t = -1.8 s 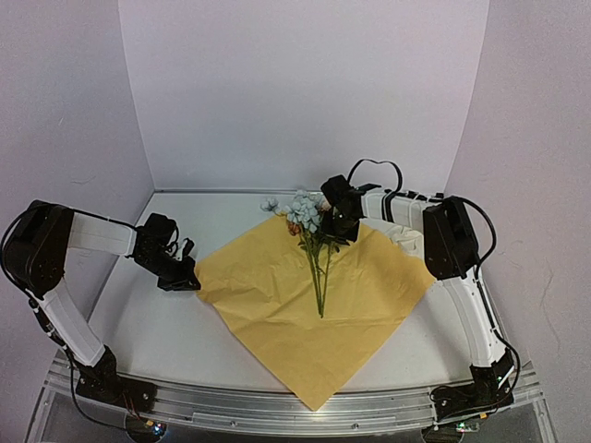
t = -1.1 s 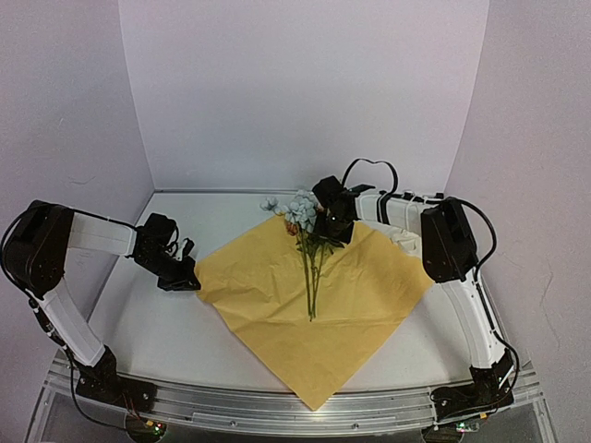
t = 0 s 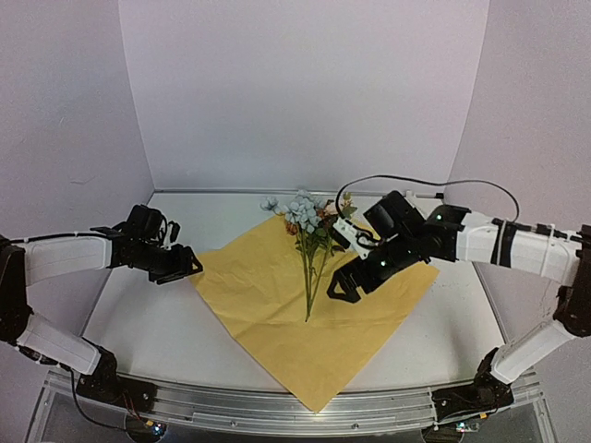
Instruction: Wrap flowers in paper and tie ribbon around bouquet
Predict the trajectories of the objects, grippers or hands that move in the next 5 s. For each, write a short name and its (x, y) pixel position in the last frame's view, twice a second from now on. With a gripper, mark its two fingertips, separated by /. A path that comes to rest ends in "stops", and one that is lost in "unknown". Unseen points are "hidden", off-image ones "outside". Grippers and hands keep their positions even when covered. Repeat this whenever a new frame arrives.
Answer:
yellow-orange wrapping paper: (312, 296) (312, 296) (312, 296) (313, 296) (311, 296) (308, 295) (305, 296) (304, 291) (304, 286) stops
pink rose stem: (329, 243) (329, 243) (329, 243) (330, 243) (328, 244) (326, 245) (324, 247) (324, 252) stops
left gripper: (201, 271)/(202, 268) (231, 327)/(231, 322) (256, 352)/(257, 347) (263, 347)/(263, 343) (259, 343)/(259, 339) (255, 340)/(255, 335) (248, 341)/(248, 336) (237, 324)/(238, 320) (244, 302)/(245, 297) (252, 304)/(253, 299) (243, 321)/(244, 317)
right gripper: (329, 293)/(332, 298) (357, 363)/(369, 367) (352, 351)/(365, 388) (336, 353)/(349, 391) (331, 356)/(343, 390) (328, 360)/(338, 388) (324, 369)/(330, 379) (325, 368)/(328, 372) (316, 315)/(319, 320) (306, 277)/(309, 282) (305, 268)/(314, 288)

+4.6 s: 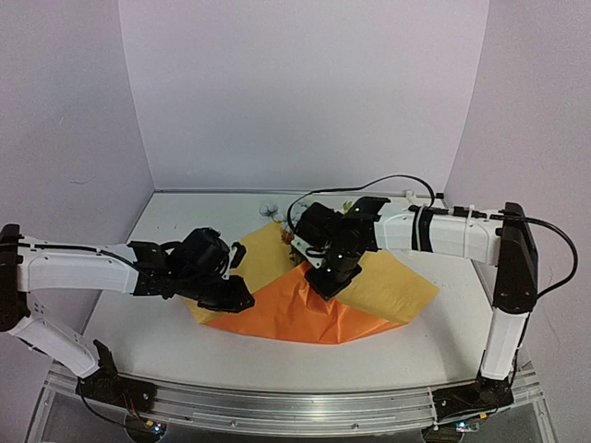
left gripper: (252, 305)/(254, 301) (242, 324)/(243, 319) (239, 330)/(240, 325) (243, 328)/(245, 323) (248, 326)/(249, 322) (292, 325)/(295, 321) (325, 331)/(329, 328) (337, 340)/(340, 337) (339, 339)/(342, 335) (341, 333)/(344, 330) (339, 340)/(343, 337)
right gripper: (305, 275)/(308, 280) (305, 267)/(315, 290) (320, 275)/(325, 301) (340, 292)/(346, 317) (359, 309)/(367, 333) (383, 304)/(386, 331) (399, 306)/(398, 334) (400, 316)/(407, 336) (392, 326)/(410, 335) (387, 327)/(404, 336) (384, 326)/(400, 335)

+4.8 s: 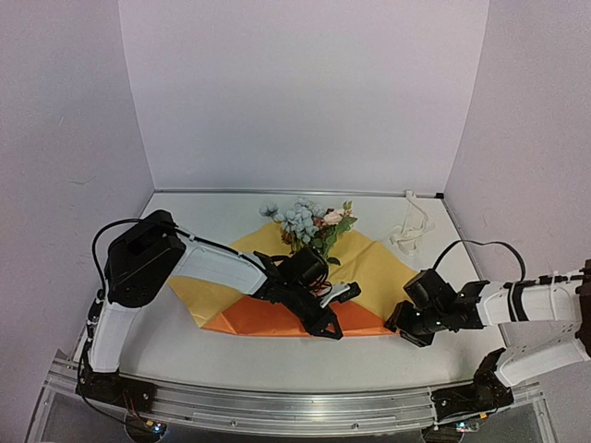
yellow-orange wrapping paper: (304, 284) (303, 284) (301, 283) (303, 285) (308, 289) (310, 293) (304, 293) (297, 293) (305, 293) (311, 295) (308, 295)
blue flower stem: (295, 245) (295, 245) (293, 244) (295, 245) (298, 248) (301, 251) (301, 251) (301, 251) (303, 252) stops
pink rose stem: (324, 254) (324, 254) (324, 254) (326, 255) (330, 257) (336, 259) (336, 259) (336, 259) (338, 260) (341, 261) (342, 262)
rust-orange flower stem: (299, 262) (299, 262) (298, 262) (299, 263) (303, 266) (307, 269) (307, 269) (307, 269) (309, 270) stops
left gripper: (339, 339)/(343, 336) (340, 342)/(344, 339) (341, 344)/(344, 341) (338, 334)/(341, 331) (339, 329)/(343, 326) (348, 338)/(351, 334) (350, 339)/(354, 336) (353, 341)/(356, 337) (343, 324)/(346, 320) (314, 312)/(317, 308) (292, 329)/(296, 325)
right gripper: (384, 326)/(401, 335) (384, 326)/(399, 335) (386, 327)/(395, 334) (396, 331)/(400, 335) (407, 334)/(410, 337) (413, 333)/(415, 337) (404, 320)/(407, 324) (395, 307)/(398, 312) (406, 310)/(409, 315) (416, 312)/(419, 317) (412, 310)/(415, 315)

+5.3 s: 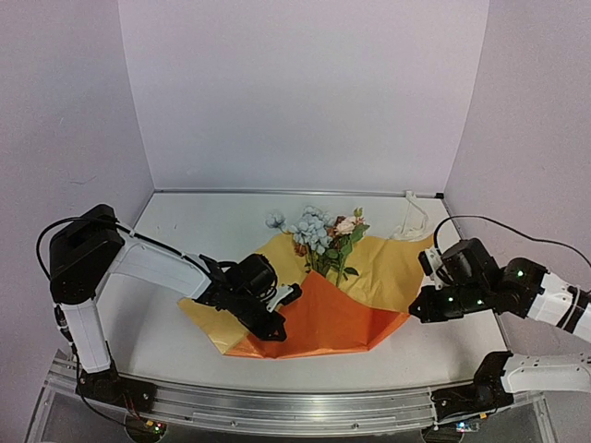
yellow-orange wrapping paper: (307, 295) (285, 294) (280, 294) stops
left gripper: (283, 341)/(286, 337) (285, 339)/(288, 335) (288, 325)/(290, 321) (293, 305)/(295, 301) (294, 299)/(306, 293) (297, 294)/(307, 289) (301, 290)/(307, 286) (304, 287)/(307, 283) stops
right gripper: (408, 309)/(411, 314) (336, 295)/(338, 298) (315, 302)/(318, 305) (310, 311)/(313, 314) (309, 311)/(312, 315) (326, 318)/(329, 325) (346, 327)/(348, 338) (355, 333)/(357, 346) (346, 337)/(349, 345) (345, 342)/(349, 348) (342, 343)/(346, 350)

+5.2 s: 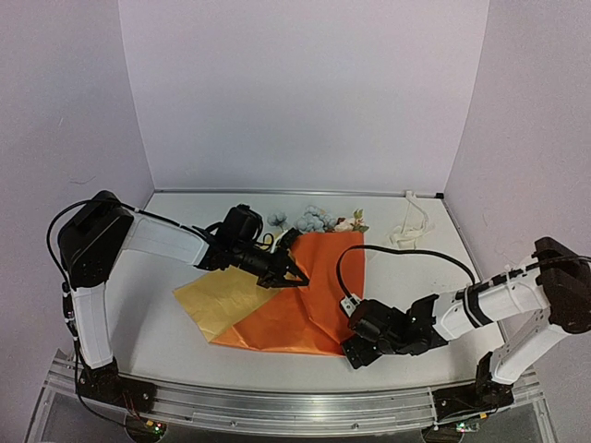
yellow-orange wrapping paper: (276, 294) (276, 296) (275, 297) (274, 298) (270, 298) (267, 298) stops
blue flower stem: (305, 254) (303, 254) (301, 255) (300, 256) (298, 256) (296, 256) stops
pink rose stem: (340, 262) (338, 262) (336, 262) (334, 262) (332, 263) (329, 264) (327, 265) stops
rust-orange flower stem: (310, 271) (309, 272) (307, 272) (306, 273) (304, 273) (301, 273) stops
left gripper: (307, 285)/(309, 281) (302, 286)/(304, 282) (297, 286)/(299, 283) (292, 287)/(294, 283) (284, 288)/(286, 285) (276, 291)/(278, 287) (275, 290)/(277, 286) (279, 288)/(281, 284) (281, 303)/(283, 299) (280, 327)/(281, 323) (277, 330)/(279, 326)
right gripper: (341, 343)/(344, 350) (345, 342)/(348, 349) (349, 342)/(351, 347) (353, 341)/(355, 346) (343, 341)/(345, 346) (333, 340)/(335, 344) (327, 340)/(329, 345) (323, 341)/(325, 346) (320, 341)/(322, 346) (317, 335)/(320, 339) (317, 316)/(319, 319)

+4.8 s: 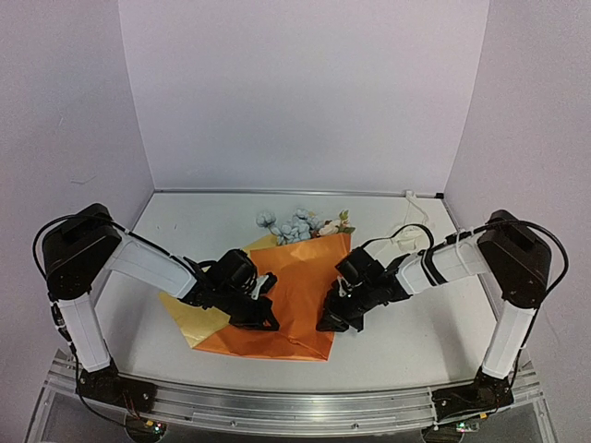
left gripper: (277, 330)/(279, 327) (276, 328)/(278, 324) (274, 325)/(276, 321) (271, 315)/(273, 311) (266, 298)/(268, 293) (224, 334)/(228, 329) (204, 344)/(213, 337) (222, 345)/(228, 340) (193, 346)/(197, 340) (190, 342)/(193, 335) (190, 342)/(192, 336)
right gripper: (316, 327)/(319, 330) (324, 295)/(327, 299) (337, 263)/(339, 267) (334, 255)/(337, 259) (317, 267)/(320, 272) (293, 319)/(296, 323) (274, 334)/(277, 338) (270, 332)/(273, 337) (267, 331)/(269, 335) stops

